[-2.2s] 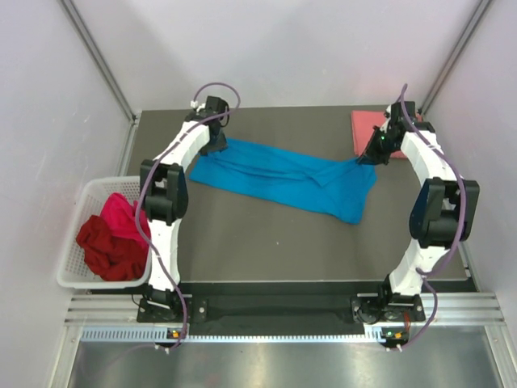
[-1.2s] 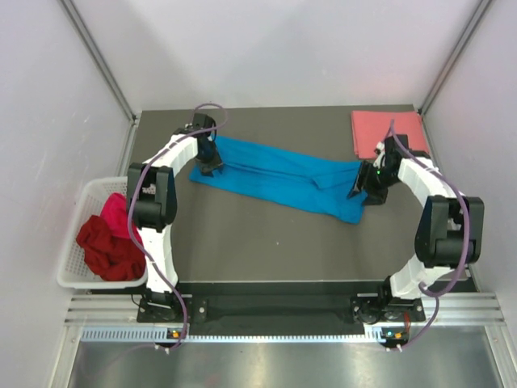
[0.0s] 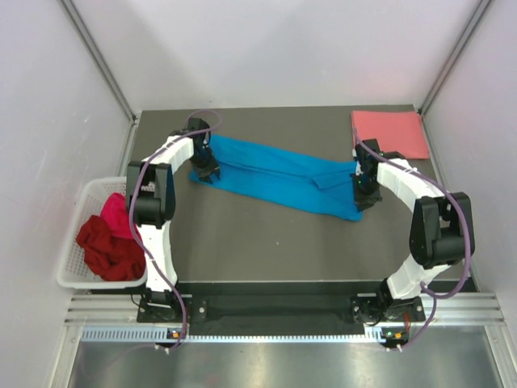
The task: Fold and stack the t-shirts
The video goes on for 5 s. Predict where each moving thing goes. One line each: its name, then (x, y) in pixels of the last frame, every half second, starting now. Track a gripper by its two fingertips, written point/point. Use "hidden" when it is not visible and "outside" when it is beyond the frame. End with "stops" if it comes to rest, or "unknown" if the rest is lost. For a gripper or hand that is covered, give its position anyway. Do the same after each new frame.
robot's right gripper: (361, 209)/(361, 209) (366, 196)/(376, 198) (345, 208)/(345, 208) (353, 204)/(358, 205) (358, 219)/(365, 222) (337, 168)/(351, 173) (308, 180)/(315, 183) (321, 178)/(333, 184) (349, 173)/(358, 179) (351, 178)/(360, 184) (350, 174)/(357, 180)

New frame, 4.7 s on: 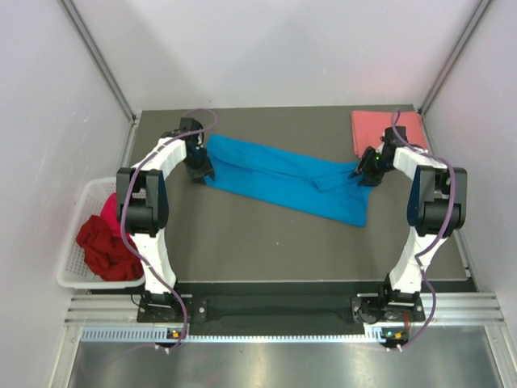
robot's left gripper: (206, 183)/(213, 180) (206, 183)/(213, 180) (206, 184)/(213, 181) (206, 184)/(213, 181) (206, 187)/(214, 184) (207, 187)/(214, 184) (198, 166)/(206, 161) (231, 161)/(231, 161) (242, 164)/(242, 163) stops
robot's right gripper: (350, 178)/(359, 184) (349, 170)/(356, 175) (345, 163)/(351, 169) (341, 155)/(348, 163) (356, 176)/(368, 183) (355, 201)/(358, 203) (359, 205)/(369, 210) (346, 184)/(357, 188) (333, 185)/(343, 190) (323, 186)/(331, 193) (316, 191)/(322, 197)

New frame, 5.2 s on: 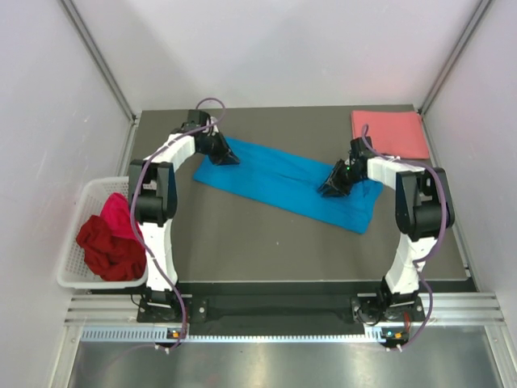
robot's left gripper: (239, 162)/(239, 162) (238, 168)/(238, 168) (236, 172)/(236, 172) (232, 177)/(232, 177) (226, 176)/(226, 176) (219, 180)/(220, 180) (215, 188)/(216, 188) (206, 196)/(215, 193) (203, 138)/(218, 135) (205, 150)/(218, 149) (210, 151)/(214, 151)
robot's right gripper: (318, 191)/(322, 195) (314, 164)/(317, 167) (324, 162)/(334, 168) (345, 223)/(349, 226) (358, 219)/(364, 223) (358, 222)/(367, 228) (366, 188)/(377, 195) (364, 176)/(376, 184) (365, 177)/(378, 185) (362, 174)/(380, 184) (363, 172)/(379, 180)

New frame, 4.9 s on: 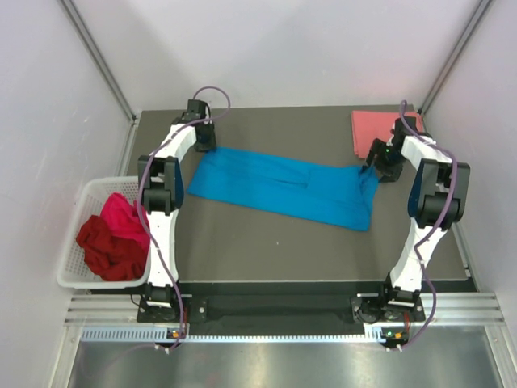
blue t-shirt: (285, 187) (284, 187) (282, 187) (284, 179) (277, 182) (273, 189) (268, 195) stops
robot's left gripper: (209, 152)/(215, 151) (212, 154)/(212, 154) (211, 159)/(211, 159) (206, 170)/(206, 170) (210, 205)/(210, 205) (215, 247)/(216, 247) (195, 208)/(203, 206) (188, 209)/(199, 205) (188, 207)/(199, 204) (189, 208)/(199, 204) (190, 212)/(200, 209)
robot's right gripper: (362, 173)/(379, 181) (356, 170)/(370, 177) (359, 171)/(360, 171) (339, 141)/(340, 141) (318, 132)/(318, 132) (292, 124)/(294, 125) (292, 125)/(307, 132) (278, 190)/(295, 192) (240, 261)/(247, 264) (229, 271)/(239, 277) (229, 270)/(239, 275)

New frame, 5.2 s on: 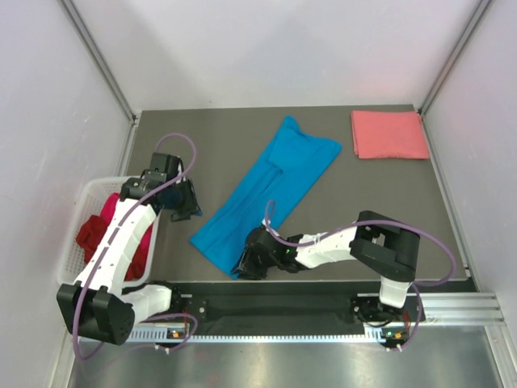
blue t-shirt: (268, 195) (274, 201) (281, 210) (284, 215) (284, 215) (284, 215) (284, 215) (284, 212) (285, 202) stops
robot's left gripper: (191, 217)/(201, 213) (192, 217)/(202, 214) (199, 220)/(209, 217) (225, 182)/(237, 178) (252, 135)/(261, 133) (258, 132)/(267, 130) (268, 131)/(274, 128) (268, 129)/(268, 129) (249, 119)/(255, 113) (229, 139)/(244, 131) (238, 207)/(253, 203)
robot's right gripper: (232, 271)/(238, 274) (263, 275)/(263, 275) (305, 298)/(306, 298) (313, 210)/(329, 214) (324, 148)/(339, 153) (322, 149)/(334, 153) (325, 145)/(337, 151) (320, 140)/(320, 140) (308, 116)/(315, 122) (335, 126)/(351, 136) (323, 217)/(338, 221)

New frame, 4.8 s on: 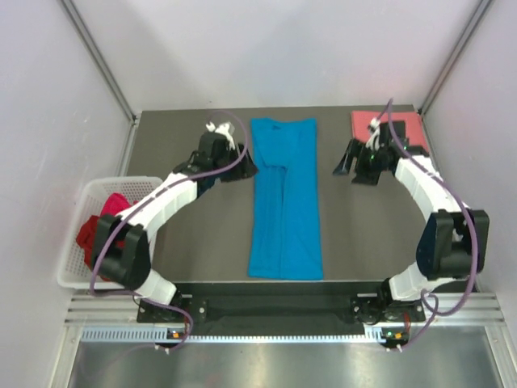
blue t-shirt: (285, 200) (285, 200) (285, 200) (285, 200) (285, 200) (285, 203) (284, 203) (283, 182) (283, 176) stops
robot's left gripper: (240, 172)/(256, 169) (244, 239)/(258, 237) (240, 266)/(252, 263) (245, 271)/(256, 267) (250, 273)/(255, 271) (251, 277)/(251, 277) (252, 274)/(252, 274) (252, 205)/(252, 205) (259, 177)/(259, 177) (257, 173)/(257, 173) (256, 172)/(256, 172)
robot's right gripper: (334, 172)/(351, 180) (318, 260)/(327, 262) (318, 266)/(327, 268) (317, 271)/(326, 273) (314, 271)/(322, 273) (320, 277)/(320, 277) (321, 271)/(321, 271) (313, 204)/(313, 204) (310, 179)/(310, 179) (311, 174)/(311, 174) (310, 171)/(310, 171)

